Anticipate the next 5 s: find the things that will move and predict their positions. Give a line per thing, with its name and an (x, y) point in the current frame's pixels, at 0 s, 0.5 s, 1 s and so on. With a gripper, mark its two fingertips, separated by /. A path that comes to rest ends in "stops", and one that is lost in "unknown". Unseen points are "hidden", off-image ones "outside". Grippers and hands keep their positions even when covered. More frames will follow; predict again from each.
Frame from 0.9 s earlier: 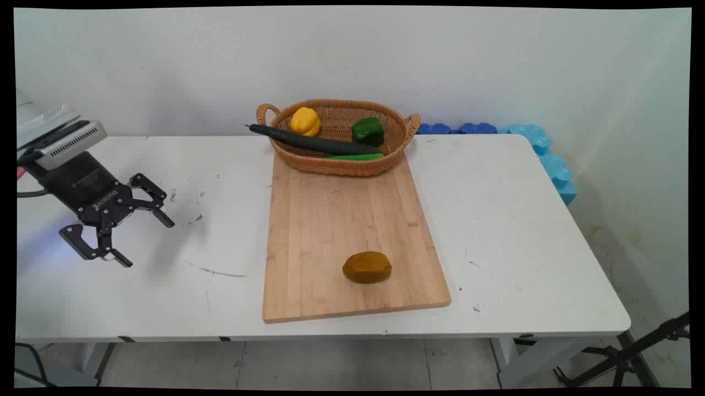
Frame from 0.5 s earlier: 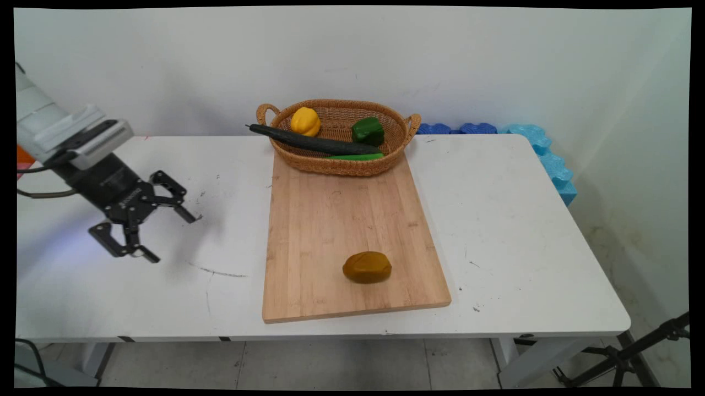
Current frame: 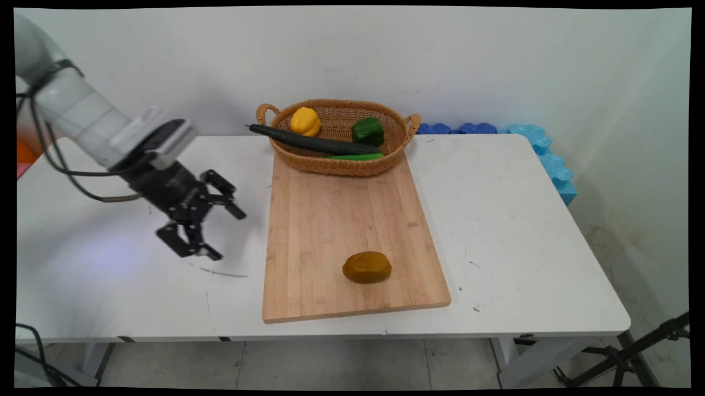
brown potato: (367, 267) (367, 267) (367, 267) (367, 267) (368, 266) (369, 261) (378, 224) (373, 174) (361, 133) (349, 111) (340, 108)
black robot gripper: (219, 259)/(243, 218) (281, 264)/(294, 222) (316, 271)/(323, 231) (348, 279)/(350, 240) (370, 280)/(366, 249) (373, 273)/(369, 250) (381, 238)/(377, 214) (376, 189)/(372, 165) (363, 147)/(359, 125) (350, 123)/(345, 103) (343, 120)/(338, 101)

